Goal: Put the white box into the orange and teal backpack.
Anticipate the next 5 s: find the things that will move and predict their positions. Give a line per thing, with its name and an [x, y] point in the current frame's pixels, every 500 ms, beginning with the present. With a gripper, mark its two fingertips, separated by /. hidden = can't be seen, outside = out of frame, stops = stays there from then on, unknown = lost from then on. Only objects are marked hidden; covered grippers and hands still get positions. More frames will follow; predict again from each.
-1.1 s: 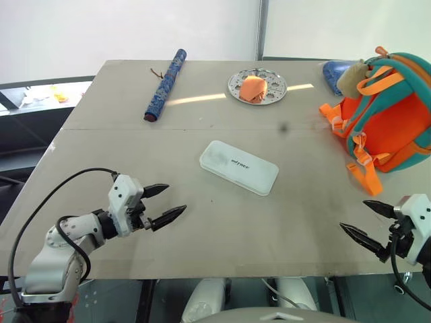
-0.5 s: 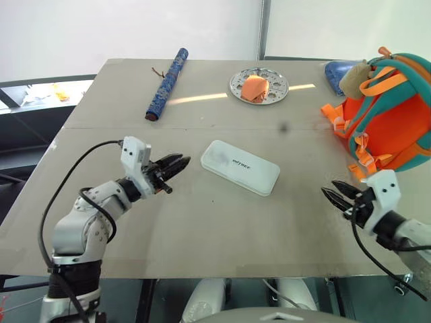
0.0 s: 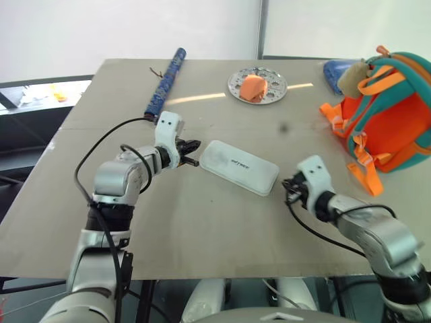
white box: [239, 168] [244, 169] [251, 170] [243, 171] [235, 171] [242, 166] [243, 153] [220, 147] [171, 116] [163, 114] [165, 108]
orange and teal backpack: [390, 113] [390, 113] [390, 113] [390, 113] [390, 113] [390, 113] [388, 111] [372, 102] [316, 101] [270, 124] [273, 121]
beige plush zipper charm: [352, 79] [352, 79] [352, 79] [352, 79] [352, 79] [352, 79] [352, 78] [337, 69] [274, 82] [239, 146] [253, 142]
left gripper: [201, 142]/[198, 141] [203, 164]/[200, 163] [200, 171]/[195, 174] [214, 171]/[207, 175] [229, 171]/[220, 176] [234, 168]/[228, 172] [236, 159]/[231, 161] [216, 153]/[212, 156] [174, 122]/[172, 127] [164, 122]/[162, 127] [162, 122]/[160, 126]
right gripper: [282, 183]/[286, 180] [286, 175]/[288, 173] [298, 172]/[300, 170] [286, 169]/[288, 167] [273, 166]/[276, 164] [310, 157]/[334, 142] [348, 116]/[368, 105] [331, 85]/[341, 79] [279, 77]/[282, 79] [265, 143]/[267, 145] [271, 131]/[273, 134]

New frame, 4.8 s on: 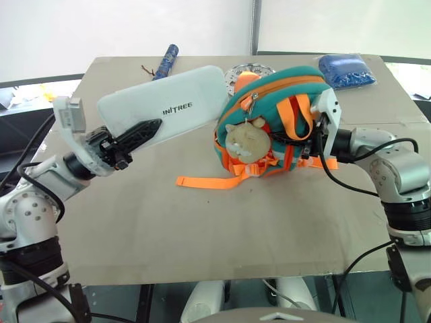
white box: [163, 108] [169, 109] [166, 115] [179, 123] [220, 115] hidden hidden hidden hidden hidden hidden
orange and teal backpack: [271, 122] [275, 120] [274, 118] [277, 116] [278, 122] [279, 127] [277, 125] [277, 125] [258, 121] [258, 117] [280, 116]
beige plush zipper charm: [247, 141] [261, 144] [263, 143] [267, 136] [253, 140] [240, 145] [234, 140] [243, 138] [222, 128] [189, 138] [208, 143]
left gripper: [162, 120]/[160, 125] [164, 123]/[161, 128] [160, 129]/[158, 133] [174, 137]/[171, 140] [221, 133]/[218, 132] [243, 127]/[239, 125] [200, 111]/[191, 113] [239, 135]/[227, 130] [216, 126]/[211, 128] [178, 134]/[177, 138] [202, 140]/[199, 141]
right gripper: [268, 135]/[270, 137] [275, 124]/[277, 128] [275, 123]/[277, 126] [279, 123]/[281, 127] [274, 137]/[276, 140] [267, 146]/[269, 148] [269, 140]/[271, 142] [267, 141]/[269, 143] [273, 105]/[275, 108] [284, 96]/[286, 99] [296, 109]/[299, 111]

